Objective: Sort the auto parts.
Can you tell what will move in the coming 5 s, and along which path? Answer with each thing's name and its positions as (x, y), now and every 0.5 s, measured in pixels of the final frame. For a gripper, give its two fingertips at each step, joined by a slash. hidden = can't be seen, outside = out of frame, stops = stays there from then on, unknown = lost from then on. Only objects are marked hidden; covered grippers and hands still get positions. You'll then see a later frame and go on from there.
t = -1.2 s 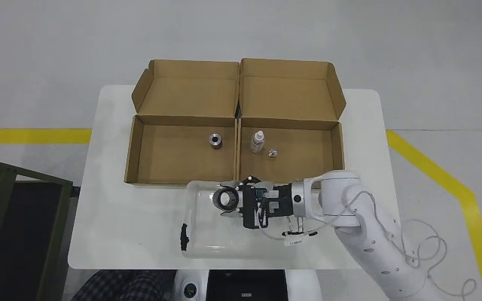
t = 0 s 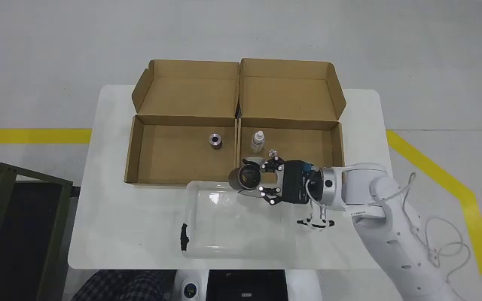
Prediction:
dark metal cylindrical sleeve: (245, 178) (237, 170) (222, 160) (217, 156) stops
robot's right gripper: (239, 192)/(243, 163) (231, 184)/(235, 158) (214, 172)/(219, 148) (210, 164)/(216, 143) (209, 165)/(214, 145) (208, 166)/(214, 147) (209, 166)/(215, 146) (204, 169)/(212, 138) (217, 166)/(231, 126) (257, 173)/(287, 128) (297, 177)/(339, 142)

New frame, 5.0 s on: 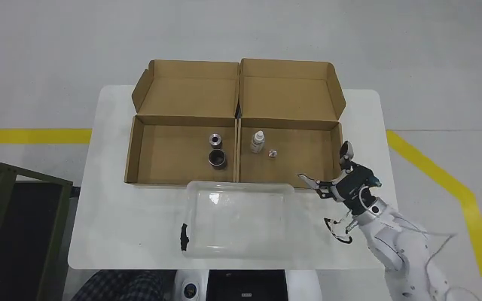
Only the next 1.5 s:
robot's right gripper: (297, 177)/(339, 142) (328, 187)/(377, 158) stops

